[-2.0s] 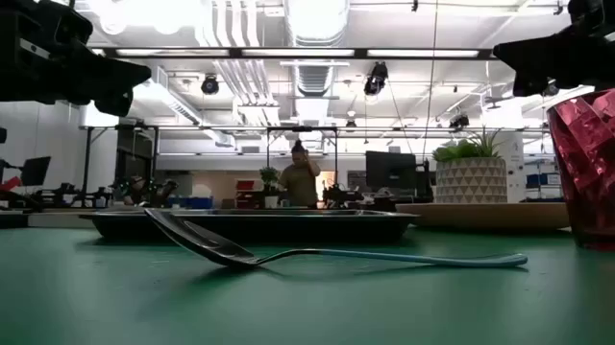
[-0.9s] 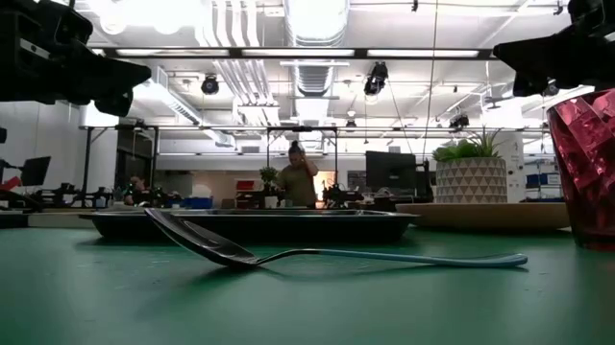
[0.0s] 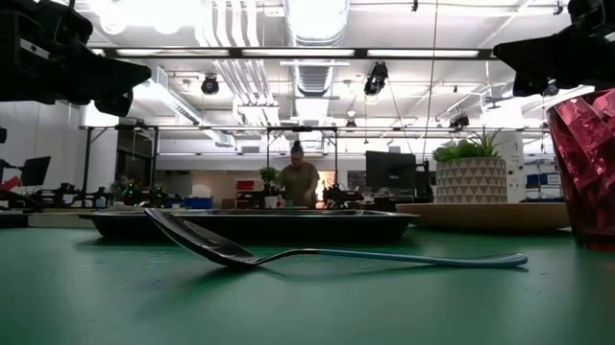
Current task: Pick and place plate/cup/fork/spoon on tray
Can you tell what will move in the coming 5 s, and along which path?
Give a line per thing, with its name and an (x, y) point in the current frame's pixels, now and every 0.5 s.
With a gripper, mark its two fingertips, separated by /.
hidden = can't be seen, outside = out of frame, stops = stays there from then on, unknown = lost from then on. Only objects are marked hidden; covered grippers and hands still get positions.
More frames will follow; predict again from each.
left gripper: (151, 71)/(146, 77) (151, 71)/(146, 77) (151, 71)/(146, 77) (151, 71)/(146, 77) (175, 49)/(168, 54) (205, 22)/(195, 26) (257, 2)/(243, 8) (294, 45)/(277, 49) (327, 127)/(303, 122) (316, 203)/(328, 183) (319, 244)/(322, 226)
right gripper: (493, 50)/(498, 55) (493, 50)/(498, 55) (493, 50)/(498, 55) (494, 43)/(499, 48) (505, 44)/(507, 46) (520, 48)/(517, 46) (531, 53)/(524, 47) stops

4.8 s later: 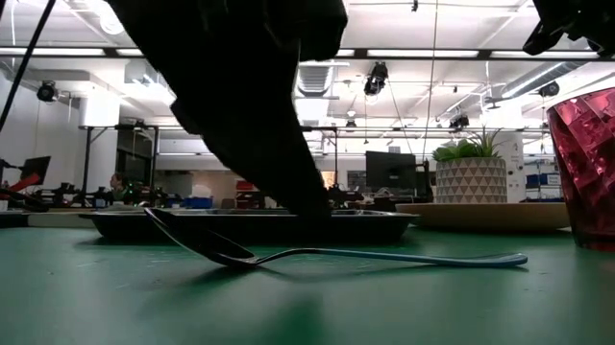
spoon with blue handle: (329, 249) (329, 249) (315, 153) (284, 142) (246, 190) (236, 208) (233, 217) stops
left gripper: (317, 228)/(325, 205) (323, 267)/(318, 257) (309, 156)/(305, 151) (277, 144)/(277, 141) (236, 197)/(241, 194) (226, 215)/(232, 210) (206, 208)/(217, 203) (130, 142)/(156, 137) (22, 127)/(36, 125) outside outside

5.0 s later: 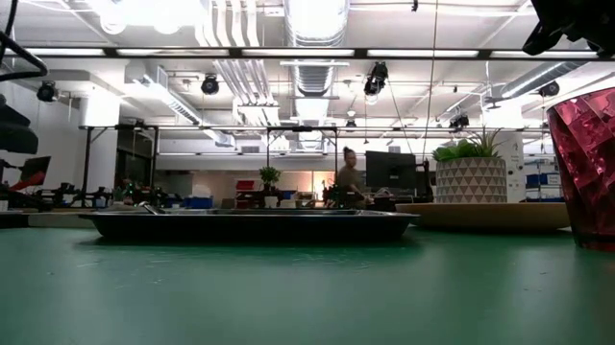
fork with pink handle: hidden hidden hidden (1, 231) (6, 213) (161, 138) (260, 130) (263, 181) (263, 200) (264, 206) (263, 212)
left gripper: outside outside outside outside outside outside (259, 134)/(264, 130) (260, 187)/(264, 184) (262, 207)/(266, 203) (261, 212)/(266, 209) (257, 214)/(264, 211)
right gripper: (531, 54)/(523, 49) (530, 56)/(522, 51) (530, 56)/(521, 52) (529, 57)/(521, 52) (529, 57)/(521, 52) (529, 57)/(521, 52) (529, 57)/(520, 52) (526, 66)/(517, 60) (523, 75)/(515, 70) stops

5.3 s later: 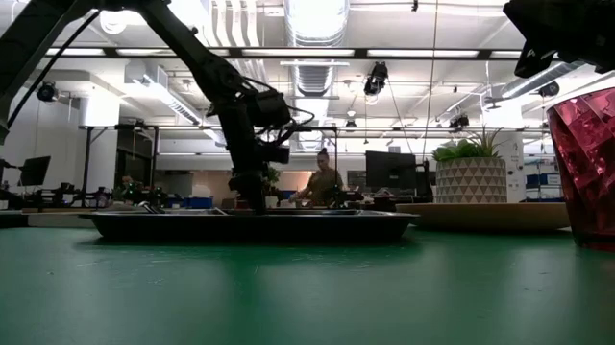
red faceted cup: (596, 169) (596, 169) (596, 169) (596, 169) (596, 169) (596, 169) (596, 169) (596, 169) (596, 169) (590, 158) (585, 148)
left gripper: (257, 216)/(265, 212) (269, 155)/(273, 147) (281, 94)/(281, 82) (288, 49)/(286, 33) (282, 63)/(280, 44) (286, 64)/(284, 49) (287, 62)/(285, 46) (286, 63)/(284, 47) (284, 64)/(283, 48) (278, 43)/(274, 32) (272, 22)/(266, 16)
right gripper: (523, 77)/(514, 73) (521, 75)/(512, 70) (519, 73)/(511, 68) (512, 67)/(504, 61) (489, 50)/(484, 44) (517, 62)/(513, 56) (585, 45)/(579, 38) (600, 54)/(593, 44) (613, 62)/(607, 50) (613, 73)/(608, 61) (613, 83)/(609, 73)

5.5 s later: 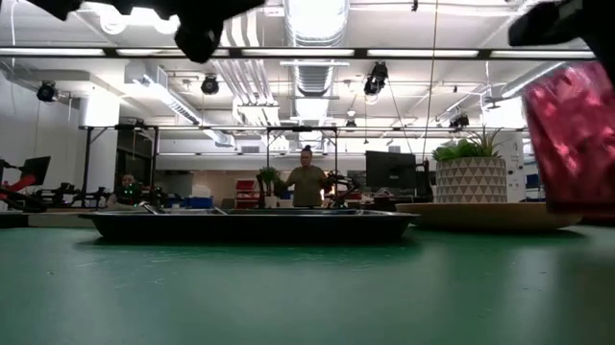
red faceted cup: (579, 138) (459, 94) (344, 107) (292, 167) (270, 171) (254, 174) (246, 178) (245, 179) (241, 180) (236, 180) (221, 182)
left gripper: (265, 1)/(258, 0) (225, 5)/(221, 0) (215, 12)/(211, 7) (212, 9)/(209, 4) (212, 11)/(209, 5) (212, 11)/(209, 5) (212, 11)/(209, 5) (208, 7)/(205, 3) stops
right gripper: (613, 94)/(609, 84) (478, 62)/(480, 54) (358, 82)/(361, 75) (304, 146)/(307, 139) (280, 150)/(283, 144) (264, 144)/(268, 139) (257, 127)/(262, 124) (295, 107)/(299, 104) (288, 129)/(291, 126) (266, 161)/(270, 159) (243, 185)/(247, 183)

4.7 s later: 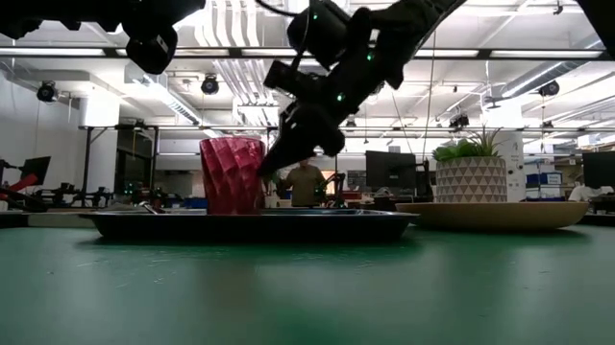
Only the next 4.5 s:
red faceted cup: (234, 180) (213, 183) (201, 183) (191, 181) (182, 180) stops
right gripper: (258, 174)/(261, 172) (233, 192)/(237, 190) (224, 191)/(228, 188) (225, 185)/(229, 183) (226, 191)/(230, 189) (243, 180)/(247, 178) (303, 150)/(307, 148) (392, 168)/(397, 166) (436, 196)/(441, 192) (440, 198)/(446, 196)

